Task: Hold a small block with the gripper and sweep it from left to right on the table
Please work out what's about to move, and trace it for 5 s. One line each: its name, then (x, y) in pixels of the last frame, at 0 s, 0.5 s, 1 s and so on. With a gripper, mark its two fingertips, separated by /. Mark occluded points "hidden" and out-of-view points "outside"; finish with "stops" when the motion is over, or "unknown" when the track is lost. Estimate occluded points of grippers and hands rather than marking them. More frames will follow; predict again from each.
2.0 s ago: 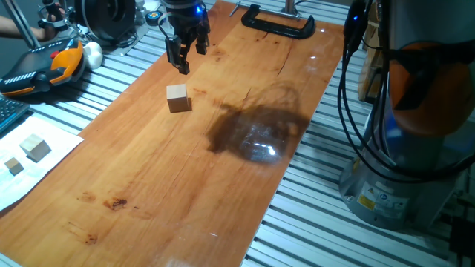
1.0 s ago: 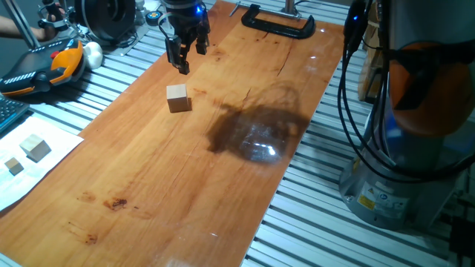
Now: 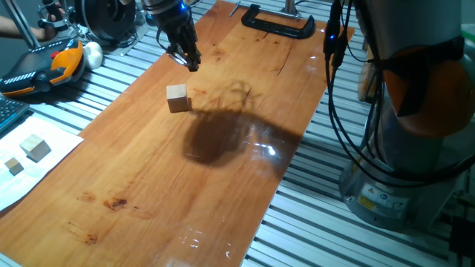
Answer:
gripper: (195, 68)/(197, 63) (196, 66)/(196, 65) (196, 66)/(196, 66) (196, 66)/(196, 66) (195, 66)/(195, 66) (195, 66)/(195, 66) (183, 73)/(185, 66) (170, 82)/(175, 67) (168, 86)/(172, 71) (169, 90)/(172, 74) (169, 89)/(173, 75)

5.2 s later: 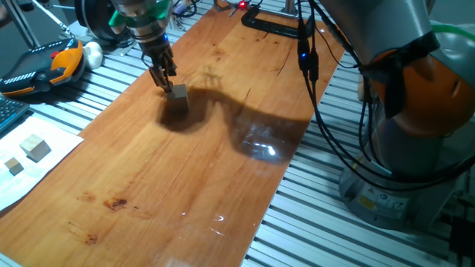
gripper: (169, 89)/(173, 74) (168, 90)/(172, 73) (167, 95)/(172, 78) (168, 97)/(172, 80) (169, 98)/(173, 81) (170, 98)/(174, 81) (172, 101)/(176, 84) (174, 101)/(177, 86) stops

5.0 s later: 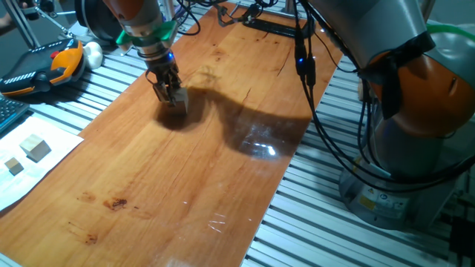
wooden block: (177, 101) (177, 102) (178, 102) (179, 102) (179, 102) (178, 102) (175, 103) (172, 105) (170, 107) (166, 109) (163, 111)
gripper: (171, 104)/(177, 89) (171, 104)/(178, 89) (170, 103)/(179, 89) (169, 103)/(180, 89) (170, 103)/(180, 90) (169, 103)/(180, 90) (168, 104)/(178, 91) (164, 106)/(175, 92) (160, 107)/(172, 94) (157, 110)/(169, 96) (153, 111)/(165, 98)

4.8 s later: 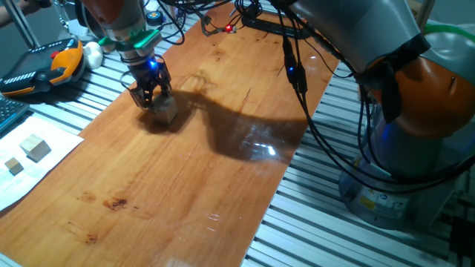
wooden block: (164, 111) (162, 113) (160, 115) (158, 118) (156, 121) (154, 125) (152, 129) (151, 134) (148, 141) (145, 146) (143, 148)
gripper: (154, 111)/(166, 97) (152, 113)/(164, 99) (149, 117)/(162, 103) (147, 120)/(160, 106) (144, 122)/(158, 109) (143, 127)/(157, 113) (141, 131)/(156, 117) (139, 136)/(154, 121) (135, 143)/(152, 128) (133, 146)/(151, 131) (131, 151)/(150, 134)

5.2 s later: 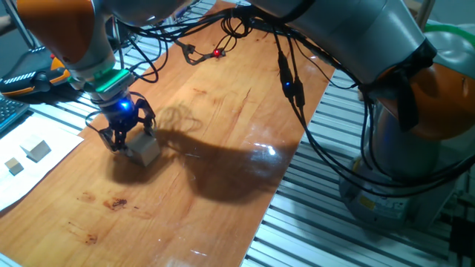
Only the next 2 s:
gripper: (129, 152)/(150, 134) (126, 146)/(149, 126) (126, 128)/(147, 110) (130, 115)/(148, 98) (133, 110)/(150, 94)

